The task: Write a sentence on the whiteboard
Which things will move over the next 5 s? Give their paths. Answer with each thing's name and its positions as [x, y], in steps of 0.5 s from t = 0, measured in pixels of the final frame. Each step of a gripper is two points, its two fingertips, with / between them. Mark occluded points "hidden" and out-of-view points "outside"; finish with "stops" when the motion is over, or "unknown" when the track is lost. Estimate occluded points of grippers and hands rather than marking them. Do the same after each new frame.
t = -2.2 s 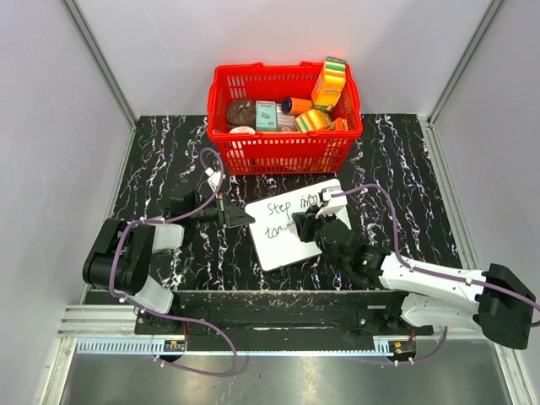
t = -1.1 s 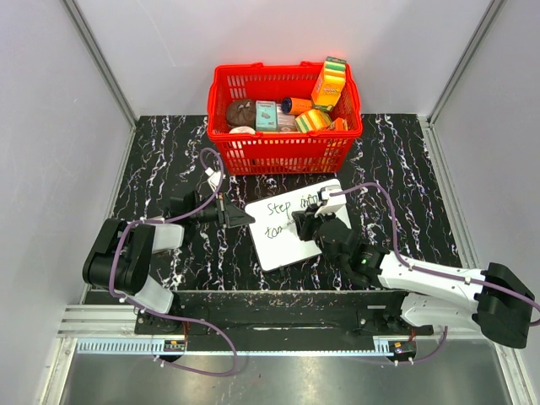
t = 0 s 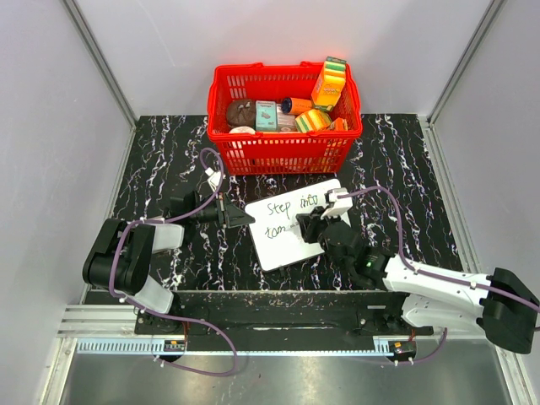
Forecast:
whiteboard marker: [300, 223] [306, 219] [306, 219] [305, 216] [303, 218] [302, 219] [303, 220] [306, 221] [305, 217] [304, 215] [308, 213]
robot's right gripper: [299, 214]/[302, 214] [305, 210]/[308, 210] [306, 210]/[309, 209] [304, 208]/[307, 207] [302, 209]/[305, 209] [301, 209]/[303, 209] [301, 213]/[303, 213] [304, 214]/[307, 214] [305, 208]/[308, 207] [299, 207]/[302, 206] [307, 203]/[310, 203]

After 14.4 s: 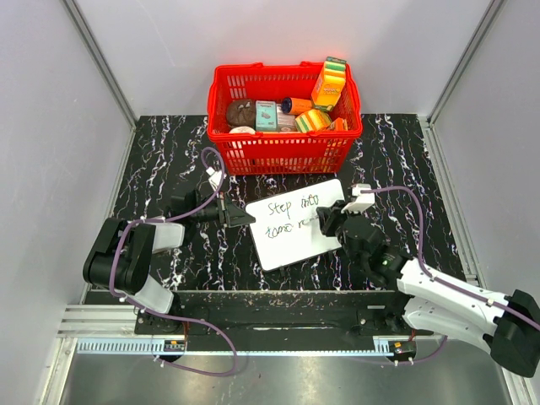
whiteboard marker: [320, 217] [322, 218] [322, 215] [321, 212] [324, 208] [323, 212] [325, 213] [326, 217] [327, 214] stops
robot's right gripper: [319, 208]/[322, 208] [322, 210]/[324, 210] [321, 206]/[324, 206] [320, 202]/[323, 202] [323, 198]/[326, 198] [323, 203]/[326, 203] [324, 204]/[326, 205] [326, 209]/[329, 209] [327, 204]/[330, 205] [328, 201]/[330, 202] [330, 205]/[333, 206]

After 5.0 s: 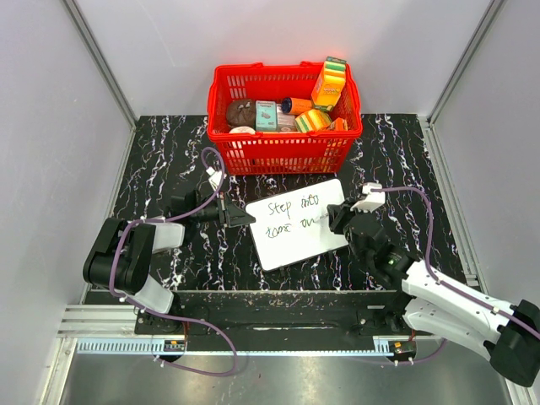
whiteboard marker: [331, 214] [332, 216] [331, 215] [332, 212] [332, 209] [340, 204] [341, 207] [343, 208] [339, 206] stops
robot's right gripper: [330, 205]/[333, 206] [331, 207]/[334, 208] [331, 206]/[333, 206] [332, 203]/[335, 203] [332, 200]/[335, 200] [341, 195]/[344, 196] [341, 198]/[344, 199] [343, 199]/[346, 199] [337, 197]/[340, 197] stops

